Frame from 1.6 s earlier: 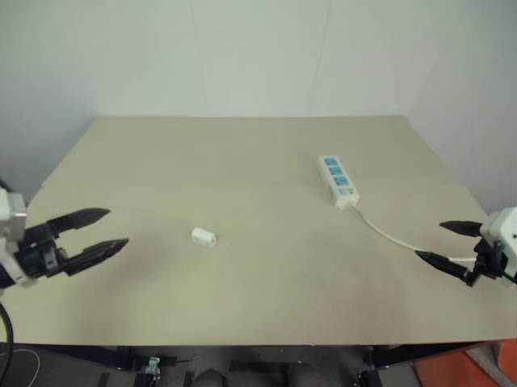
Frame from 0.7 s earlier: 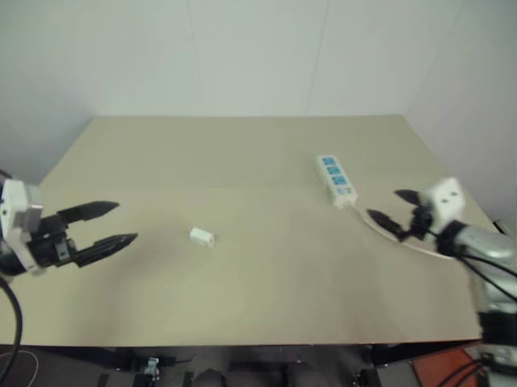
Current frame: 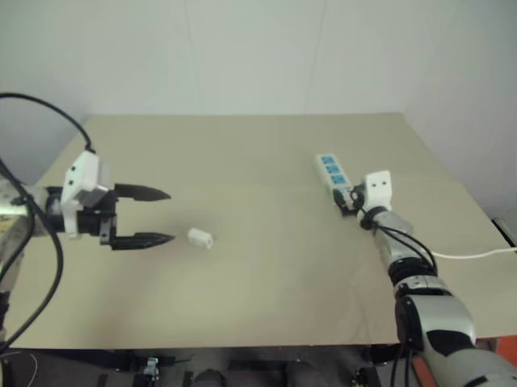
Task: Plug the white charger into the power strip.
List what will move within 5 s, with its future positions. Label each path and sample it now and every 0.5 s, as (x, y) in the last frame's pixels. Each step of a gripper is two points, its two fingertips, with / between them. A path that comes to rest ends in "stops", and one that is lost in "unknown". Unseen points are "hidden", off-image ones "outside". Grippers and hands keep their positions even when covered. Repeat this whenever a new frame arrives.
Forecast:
white power strip with blue sockets: (338, 181) (333, 180) (328, 179) (326, 179) (319, 188) (311, 200) (312, 201) (306, 214) (287, 248) (276, 262) (273, 261)
left gripper: (171, 198)/(175, 237) (171, 202)/(176, 240) (171, 206)/(177, 243) (173, 206)/(179, 243) (176, 207)/(183, 245) (180, 207)/(186, 245) (180, 208)/(186, 245) (179, 204)/(186, 241) (180, 190)/(179, 230) (195, 194)/(185, 231) (214, 210)/(196, 238)
right gripper: (355, 185)/(333, 189) (350, 188)/(328, 193) (344, 191)/(322, 196) (342, 189)/(321, 193) (339, 199)/(316, 205) (336, 211)/(309, 218) (334, 209)/(307, 216) (334, 218)/(312, 232) (317, 241)/(306, 267) (306, 250)/(300, 280) (301, 249)/(296, 279)

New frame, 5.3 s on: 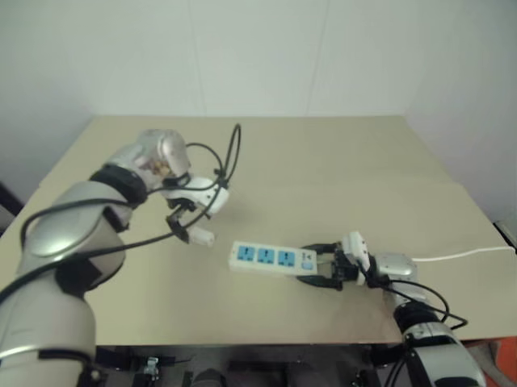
white charger: (202, 237) (202, 237) (202, 237) (202, 237) (205, 236) (217, 218) (219, 177) (261, 221) (274, 237) (283, 245) (284, 250)
left gripper: (208, 219)/(188, 244) (209, 224)/(192, 247) (209, 232)/(194, 253) (208, 236)/(199, 250) (212, 238)/(206, 246) (225, 216)/(221, 225) (225, 158)/(227, 168) (268, 204)/(270, 214) (283, 223)/(282, 235) (293, 233)/(292, 244) (294, 238)/(293, 249)

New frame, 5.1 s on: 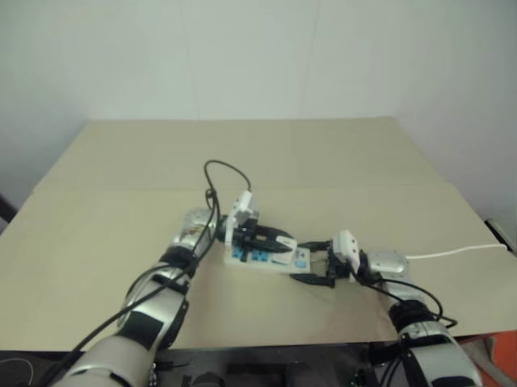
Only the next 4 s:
left gripper: (294, 239)/(292, 250) (293, 240)/(292, 252) (292, 242)/(291, 254) (292, 244)/(290, 256) (288, 246)/(287, 259) (282, 248)/(281, 263) (261, 243)/(258, 272) (215, 235)/(215, 266) (163, 234)/(167, 267)
right gripper: (296, 245)/(289, 276) (295, 246)/(289, 276) (295, 246)/(289, 276) (295, 247)/(288, 277) (294, 247)/(287, 277) (293, 249)/(286, 279) (293, 251)/(286, 282) (326, 248)/(320, 284) (378, 244)/(374, 282)

